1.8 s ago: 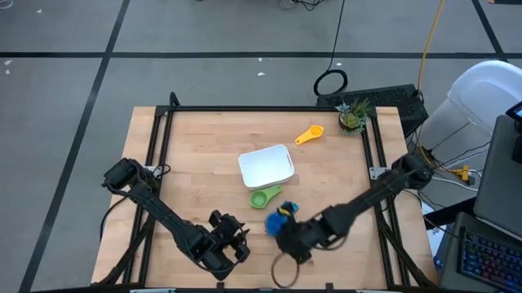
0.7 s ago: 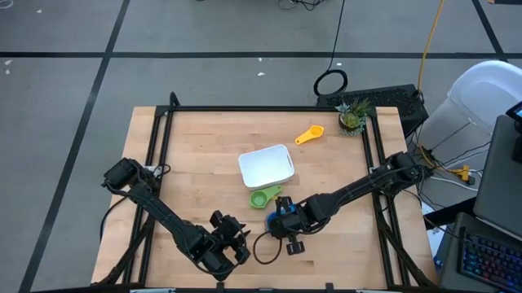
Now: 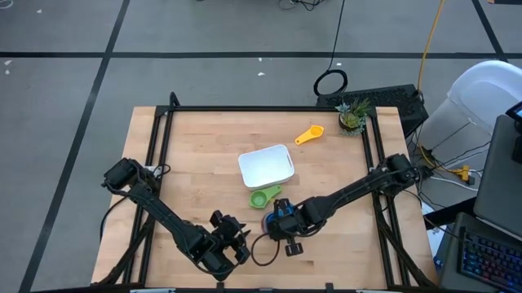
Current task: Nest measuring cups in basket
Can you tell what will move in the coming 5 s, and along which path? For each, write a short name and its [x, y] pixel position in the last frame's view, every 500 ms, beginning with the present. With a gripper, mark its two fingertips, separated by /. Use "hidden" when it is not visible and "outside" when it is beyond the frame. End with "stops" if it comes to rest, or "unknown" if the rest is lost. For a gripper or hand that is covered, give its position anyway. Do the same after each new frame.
blue measuring cup: [280, 217] [278, 214] [268, 202] hidden hidden hidden hidden hidden hidden hidden [280, 213]
robot's right gripper: [277, 231]/[277, 231] [276, 226]/[276, 226] [264, 215]/[264, 215] [259, 209]/[259, 209] [258, 205]/[258, 205] [259, 206]/[259, 205] [258, 210]/[257, 204] [259, 212]/[258, 204] [258, 209]/[258, 207] [260, 218]/[260, 218] [279, 230]/[279, 230]

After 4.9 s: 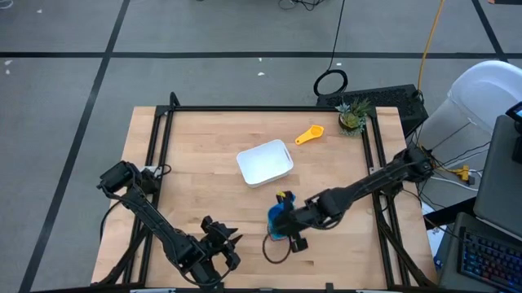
blue measuring cup: [280, 212] [282, 219] stops
yellow measuring cup: [310, 134] [310, 134] [310, 134] [310, 134] [310, 134] [310, 134] [310, 134] [310, 134] [311, 136] [319, 148] [320, 169]
robot's right gripper: [276, 225]/[276, 225] [281, 234]/[281, 234] [281, 241]/[280, 237] [281, 243]/[278, 234] [283, 242]/[279, 232] [293, 191]/[292, 181] [305, 141]/[308, 133] [312, 133]/[317, 127] [313, 140]/[317, 134] [327, 161]/[329, 154] [329, 175]/[329, 175]

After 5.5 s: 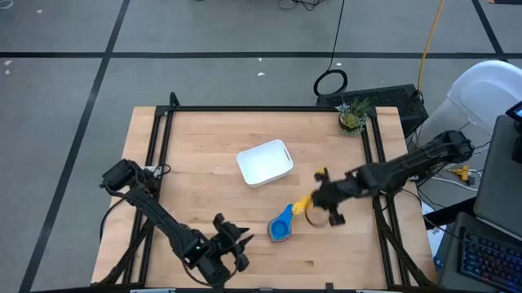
yellow measuring cup: [305, 203] [301, 233] [291, 239] [288, 240] [283, 241] [278, 244] [272, 242] [271, 237] [276, 236] [275, 235] [267, 233]
robot's left gripper: [250, 229]/[254, 235] [279, 236]/[280, 245] [280, 246]/[279, 255] [282, 240]/[281, 247] [294, 247]/[293, 254] [292, 242]/[292, 243] [283, 244]/[283, 244] [286, 222]/[286, 222] [289, 226]/[289, 226] [294, 229]/[294, 229] [268, 227]/[268, 227]
robot's right gripper: [314, 206]/[314, 206] [307, 235]/[307, 235] [297, 240]/[297, 240] [293, 242]/[293, 242] [288, 241]/[288, 241] [286, 241]/[284, 236] [286, 226]/[283, 214] [280, 240]/[276, 226] [277, 237]/[274, 224] [275, 238]/[272, 228] [283, 231]/[280, 221]

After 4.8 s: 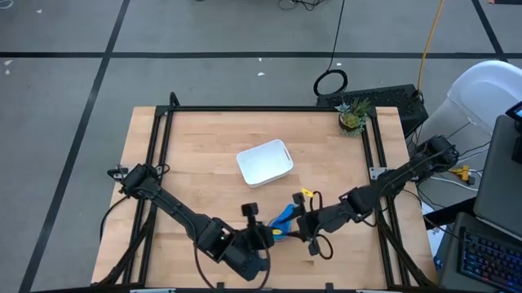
yellow measuring cup: [268, 234] [267, 232] [269, 231] [270, 231] [270, 230] [271, 228] [273, 227] [277, 235] [287, 236] [294, 234] [296, 232]
robot's left gripper: [278, 228]/[278, 228] [271, 227]/[272, 227] [282, 227]/[282, 228] [280, 226]/[280, 226] [276, 226]/[277, 229] [268, 226]/[268, 229] [267, 224]/[267, 227] [262, 223]/[262, 226] [268, 237]/[269, 240] [284, 243]/[285, 251] [288, 237]/[290, 251]
robot's right gripper: [281, 232]/[278, 223] [282, 233]/[279, 223] [278, 232]/[276, 222] [276, 227]/[276, 226] [277, 226]/[277, 226] [279, 223]/[279, 223] [282, 218]/[282, 218] [290, 227]/[290, 227] [296, 226]/[296, 226] [306, 228]/[306, 228] [306, 227]/[306, 227]

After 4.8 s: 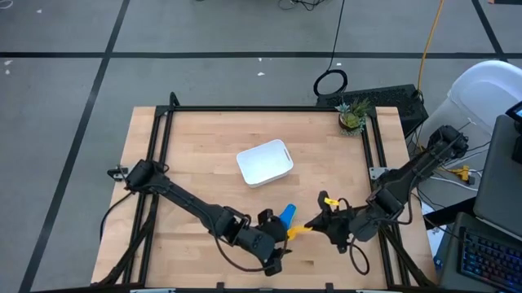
yellow measuring cup: [296, 232] [296, 233] [294, 234] [290, 230] [277, 218] [275, 210] [283, 215] [286, 216] [286, 220] stops
robot's left gripper: [289, 238]/[291, 251] [281, 235]/[283, 249] [285, 235]/[287, 249] [284, 241]/[285, 243] [271, 230]/[271, 231] [278, 227]/[278, 228] [281, 232]/[282, 232] [286, 233]/[287, 234] [280, 231]/[284, 239] [284, 231]/[287, 240] [286, 225]/[289, 235]
robot's right gripper: [306, 227]/[306, 227] [306, 227]/[306, 227] [303, 229]/[303, 229] [302, 227]/[302, 227] [305, 220]/[303, 215] [306, 212]/[303, 202] [306, 212]/[304, 201] [307, 211]/[305, 201] [307, 211]/[305, 200] [310, 214]/[308, 204] [309, 244]/[303, 235]

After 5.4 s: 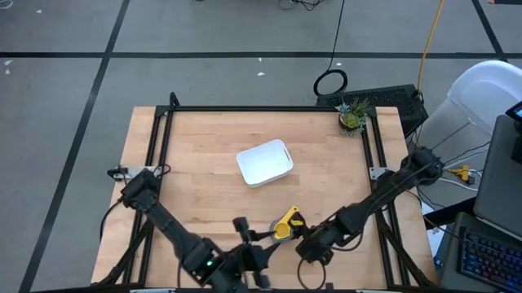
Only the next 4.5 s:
yellow measuring cup: [285, 224] [284, 224] [284, 223] [284, 219] [282, 210] [280, 203] [278, 202] [276, 201] [277, 200] [279, 198]
nested teal, red and gray measuring cups: [282, 227] [282, 227] [282, 226] [281, 221] [280, 213] [278, 206] [276, 205] [274, 204] [276, 202] [278, 200]
robot's left gripper: [277, 231]/[281, 242] [254, 237]/[259, 247] [249, 239]/[255, 248] [246, 240]/[252, 250] [246, 240]/[252, 250] [246, 240]/[252, 250] [245, 243]/[251, 253] [245, 244]/[250, 254] [243, 247]/[249, 257] [238, 253]/[243, 264]
robot's right gripper: [297, 247]/[291, 239] [291, 241]/[285, 233] [290, 239]/[284, 230] [284, 238]/[279, 229] [282, 231]/[278, 222] [274, 218]/[273, 207] [275, 219]/[273, 208] [275, 218]/[273, 207] [279, 214]/[277, 207] [286, 208]/[286, 208]

